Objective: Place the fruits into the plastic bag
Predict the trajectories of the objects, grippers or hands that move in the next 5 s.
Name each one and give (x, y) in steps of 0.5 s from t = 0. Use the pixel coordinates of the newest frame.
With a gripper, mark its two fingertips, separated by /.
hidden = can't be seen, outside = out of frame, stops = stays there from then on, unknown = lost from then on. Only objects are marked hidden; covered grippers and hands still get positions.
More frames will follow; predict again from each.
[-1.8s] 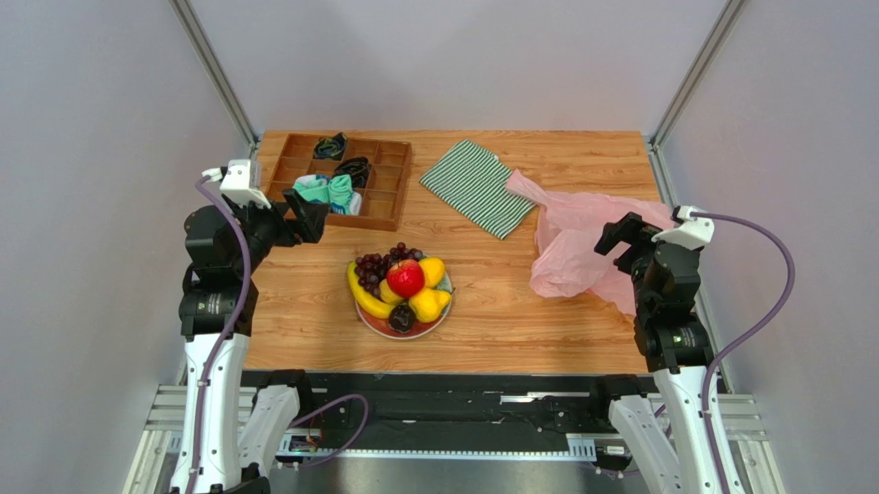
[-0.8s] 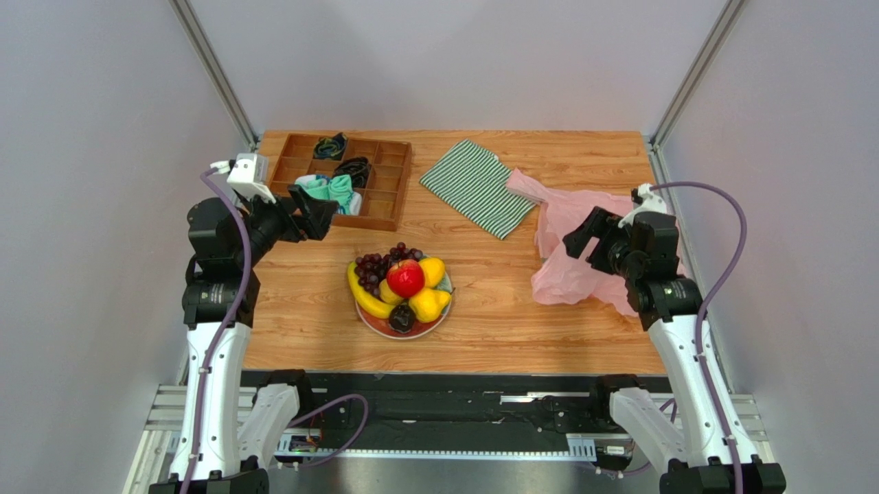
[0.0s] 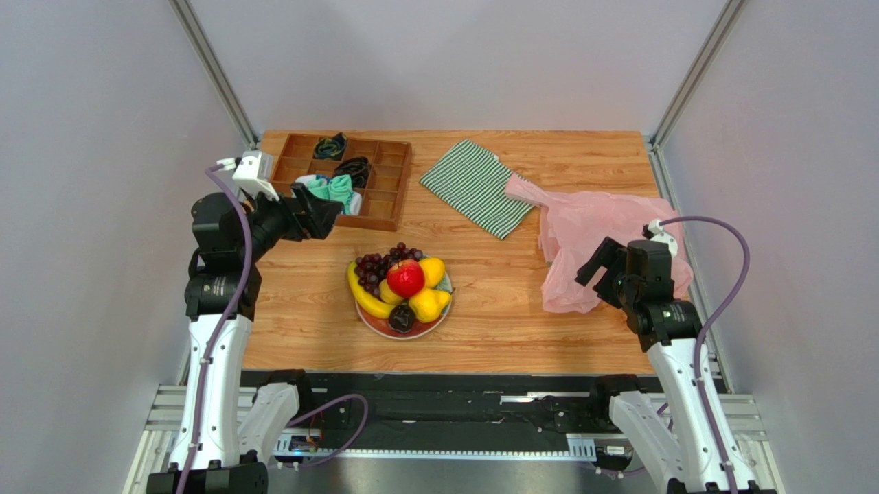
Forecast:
pink plastic bag: (607, 247) (609, 240) (614, 233) (605, 238) (548, 248) (531, 255) (528, 254) (530, 254) (507, 257) (499, 271) (502, 287)
robot's left gripper: (307, 200)/(340, 202) (311, 201)/(344, 203) (317, 201)/(347, 205) (339, 201)/(366, 211) (395, 214)/(412, 230) (371, 219)/(396, 237) (376, 242)/(402, 250) (385, 236)/(403, 239) (394, 224)/(394, 224) (417, 204)/(417, 204) (416, 205)/(416, 205)
robot's right gripper: (581, 271)/(613, 290) (576, 251)/(604, 270) (595, 254)/(595, 254) (598, 200)/(598, 200) (545, 225)/(545, 225) (540, 229)/(540, 229) (541, 225)/(541, 225) (541, 226)/(541, 226) (551, 214)/(560, 213) (587, 206)/(625, 214) (506, 211)/(538, 205)

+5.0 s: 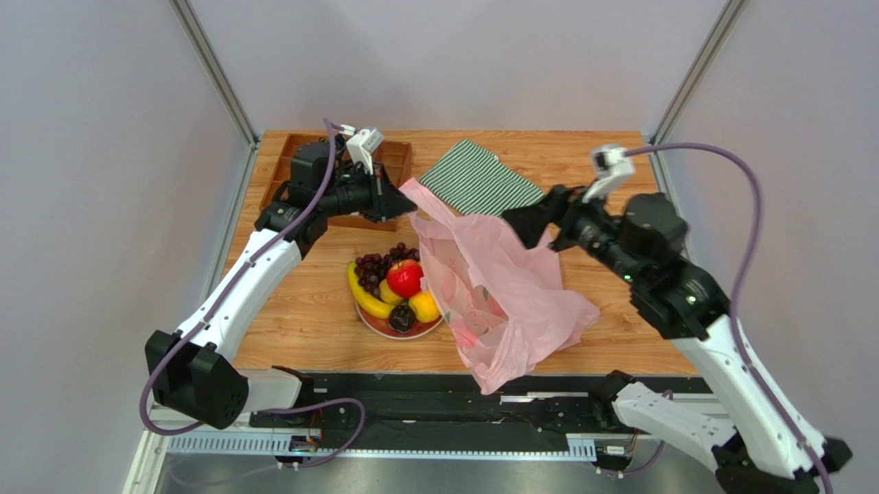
pink plastic bag: (503, 288) (501, 290) (497, 284) (503, 263) (503, 261) (512, 271) (504, 287) (502, 296) (499, 295) stops
robot's left gripper: (416, 205)/(416, 205) (413, 206)/(413, 206) (411, 209)/(411, 209) (397, 205)/(397, 205) (404, 208)/(404, 208) stops
robot's right gripper: (506, 211)/(538, 205) (439, 275)/(467, 258) (441, 297)/(474, 284) (523, 286)/(570, 280) (503, 280)/(548, 274) (423, 291)/(459, 265) (375, 304)/(408, 272) (380, 294)/(414, 266) (381, 285)/(415, 259) (386, 281)/(420, 256) (396, 288)/(429, 265)

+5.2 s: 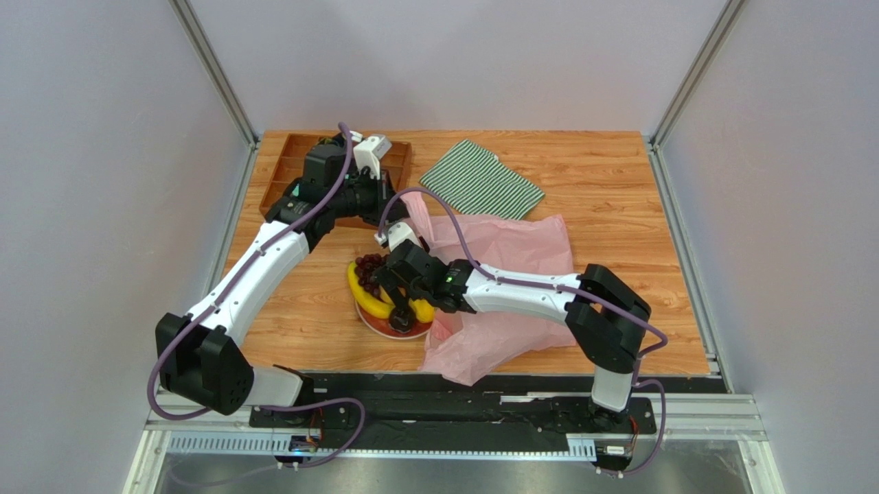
pink plastic bag: (500, 287) (502, 288) (507, 292) (509, 294) (507, 294) (511, 284) (521, 254) stops
red apple: hidden hidden (405, 272) (406, 281) (424, 300) (430, 320) hidden hidden (541, 288) stops
robot's right gripper: (399, 288)/(430, 266) (402, 289)/(429, 268) (403, 295)/(430, 271) (400, 299)/(426, 270) (402, 333)/(427, 304) (440, 323)/(473, 304) (525, 275)/(563, 270) (528, 275)/(569, 271) (524, 275)/(566, 271) (472, 265)/(504, 249) (382, 335)/(403, 305)

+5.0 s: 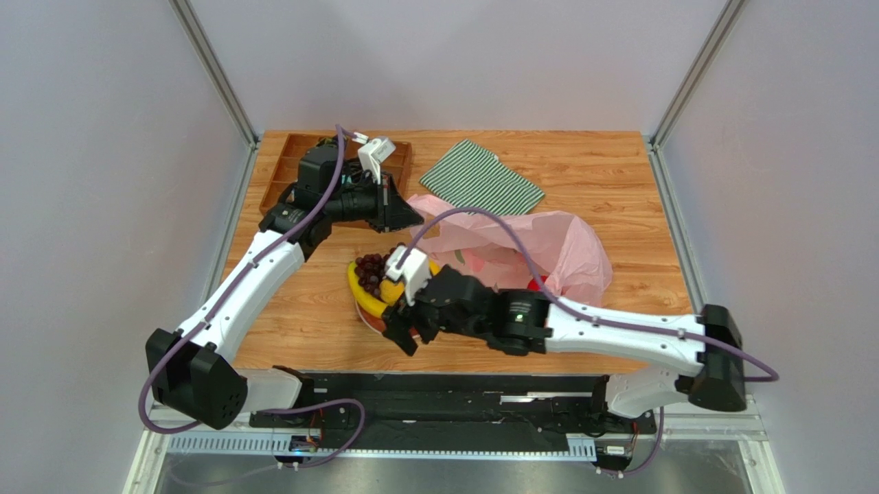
robot's right gripper: (385, 332)/(405, 302) (388, 335)/(403, 313) (395, 332)/(406, 314) (398, 325)/(405, 312) (398, 322)/(402, 314) (399, 319)/(402, 314) (404, 308)/(404, 308) (391, 332)/(408, 309) stops

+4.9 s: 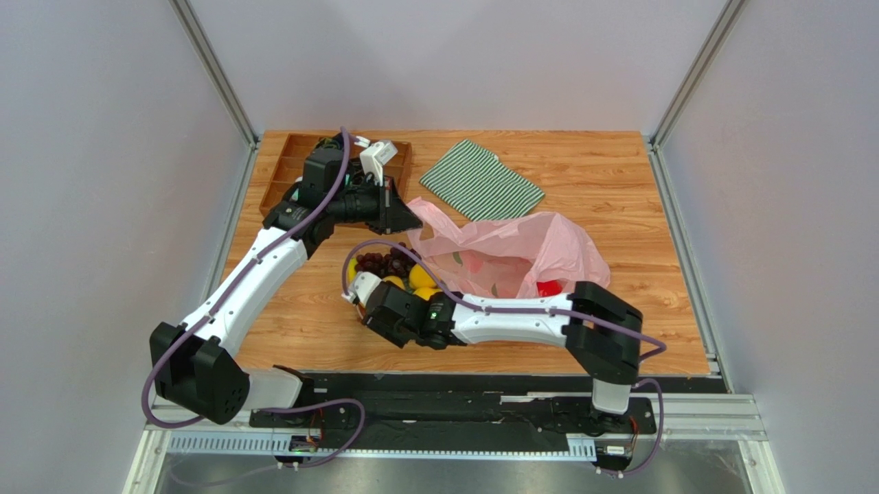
dark purple round fruit: hidden (411, 277) hidden hidden hidden hidden hidden (519, 280) stops
robot's right gripper: (391, 328)/(402, 310) (424, 267)/(441, 249) (470, 278)/(490, 267) (502, 271)/(522, 264) (506, 281)/(541, 271) (499, 280)/(532, 271) (436, 276)/(465, 253) (382, 330)/(405, 297) (404, 313)/(429, 284) (416, 316)/(441, 288) (415, 318)/(434, 296)

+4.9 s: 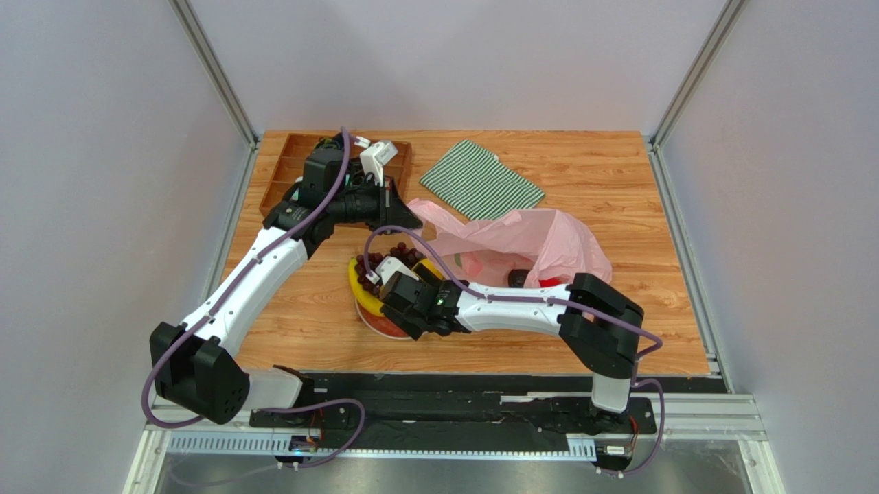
pink plastic bag: (522, 255) (522, 255) (522, 255) (517, 267) (511, 274) (511, 271) (514, 270) (516, 270) (516, 270) (517, 271) (521, 262)
yellow pear: hidden hidden hidden (443, 248) (468, 259) (461, 267) (478, 274) (506, 283) (511, 288) (512, 288) hidden
robot's right gripper: (414, 320)/(436, 295) (416, 318)/(434, 296) (400, 337)/(416, 310) (437, 260)/(459, 241) (464, 276)/(489, 267) (446, 288)/(466, 272) (473, 276)/(500, 269) (500, 288)/(527, 281) (502, 289)/(537, 280) (484, 278)/(517, 267) (404, 303)/(428, 277)

